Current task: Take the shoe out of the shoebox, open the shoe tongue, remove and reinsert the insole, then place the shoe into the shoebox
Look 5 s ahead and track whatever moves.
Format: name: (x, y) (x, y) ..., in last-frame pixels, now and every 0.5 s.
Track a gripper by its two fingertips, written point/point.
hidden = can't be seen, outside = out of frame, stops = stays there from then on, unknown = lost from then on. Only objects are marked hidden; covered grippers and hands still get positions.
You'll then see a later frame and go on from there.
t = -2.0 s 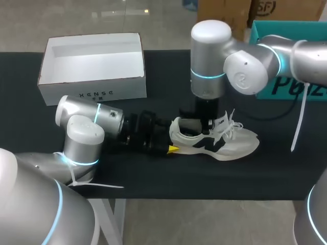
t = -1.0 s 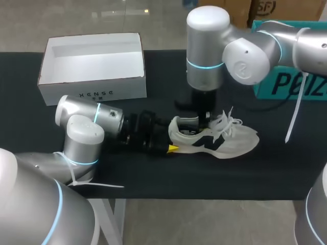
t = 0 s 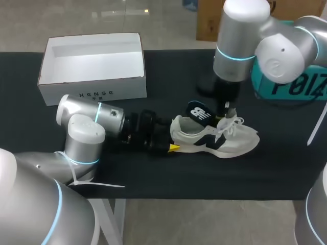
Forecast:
black and blue insole: (215, 126) (201, 125) (189, 118) (190, 118) (190, 118) (188, 117) (185, 106) (182, 88) (182, 83) (184, 80) (189, 76)
robot's right gripper: (219, 119)/(219, 119) (201, 118)/(201, 117) (188, 112)/(188, 112) (191, 117)/(192, 108) (190, 117)/(190, 109) (187, 116)/(187, 116) (185, 107)/(185, 106) (178, 77)/(179, 77) (179, 76)/(179, 76) (183, 71)/(183, 71) (193, 66)/(193, 66)

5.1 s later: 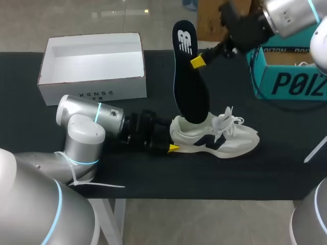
black and blue insole: (190, 76) (194, 78) (197, 96) (199, 97) (199, 98) (199, 98) (199, 98) (199, 98) (199, 98) (199, 98) (203, 96)
robot's left gripper: (180, 130)/(179, 148) (180, 130)/(179, 148) (180, 130)/(179, 148) (180, 130)/(179, 148) (180, 129)/(178, 150) (178, 129)/(175, 149) (168, 130)/(164, 150) (162, 120)/(156, 141) (164, 115)/(156, 135) (168, 109)/(159, 129) (170, 108)/(163, 129)
robot's right gripper: (192, 65)/(193, 65) (195, 67)/(196, 67) (200, 85)/(200, 85) (203, 87)/(203, 87) stops

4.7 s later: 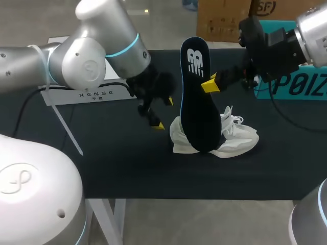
white sneaker: (214, 136) (214, 136) (214, 136) (214, 136) (214, 136) (214, 136) (214, 136) (214, 136) (214, 134) (216, 126) (213, 131)
black and blue insole: (199, 98) (205, 95) (211, 92) (215, 91) stops
robot's left gripper: (169, 107)/(162, 128) (170, 108)/(162, 129) (170, 108)/(162, 129) (175, 102)/(167, 123) (193, 97)/(185, 118) (200, 108)/(193, 128) (200, 116)/(196, 130) (199, 123)/(199, 124) (204, 118)/(203, 119) (210, 103)/(209, 104) (215, 112)/(214, 113)
robot's right gripper: (204, 88)/(204, 88) (204, 87)/(204, 87) (215, 81)/(215, 80) (220, 83)/(220, 83) stops

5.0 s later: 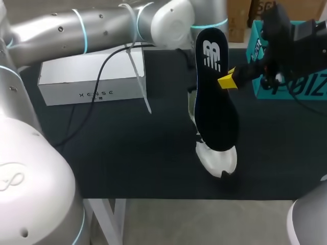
white sneaker: (213, 131) (208, 138) (206, 141) stops
robot's left gripper: (215, 112)/(214, 113) (216, 122)/(215, 122) (215, 123)/(214, 123) (219, 123)/(212, 122) (231, 91)/(205, 95) (215, 81)/(190, 92) (210, 78)/(189, 95) (210, 76)/(192, 93) (205, 80)/(194, 98) (201, 75)/(198, 94) (203, 75)/(199, 94)

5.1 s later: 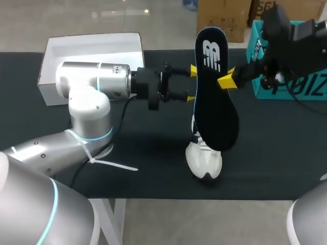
black and blue insole: (216, 92) (216, 92) (222, 91) (250, 88) (257, 89) (247, 85) (238, 82) (231, 83) (230, 83) (227, 86) (223, 88)
robot's left gripper: (203, 75)/(199, 94) (203, 74)/(199, 94) (203, 75)/(199, 94) (203, 74)/(199, 94) (212, 74)/(207, 91) (220, 75)/(215, 90) (223, 75)/(217, 90) (229, 77)/(222, 91) (228, 84)/(226, 88) (224, 86)/(224, 87) (213, 89)/(213, 90)
robot's right gripper: (220, 84)/(220, 84) (220, 84)/(220, 84) (223, 84)/(224, 83) (262, 78)/(262, 78) (264, 75)/(264, 75) (252, 65)/(252, 66) (240, 68)/(240, 68) (232, 69)/(232, 69) (233, 71)/(233, 71) (233, 69)/(234, 72) (250, 72)/(255, 73)

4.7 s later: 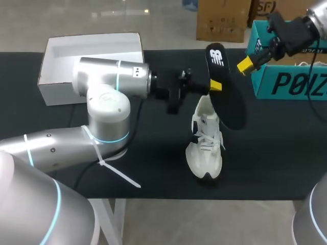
black and blue insole: (225, 88) (222, 89) (219, 89) (217, 90) (219, 86) (216, 74) (213, 64) (209, 57) (207, 62) (206, 70) (205, 75)
robot's left gripper: (221, 88)/(220, 89) (210, 88)/(210, 89) (211, 90)/(211, 91) (212, 88)/(211, 89) (215, 80)/(214, 81) (210, 71)/(210, 73) (210, 67)/(210, 68) (207, 61)/(207, 62) (206, 62)/(206, 62) (202, 76)/(203, 76) (204, 78)/(205, 78)
robot's right gripper: (239, 70)/(242, 73) (255, 77)/(262, 74) (253, 84)/(268, 73) (253, 88)/(271, 75) stops

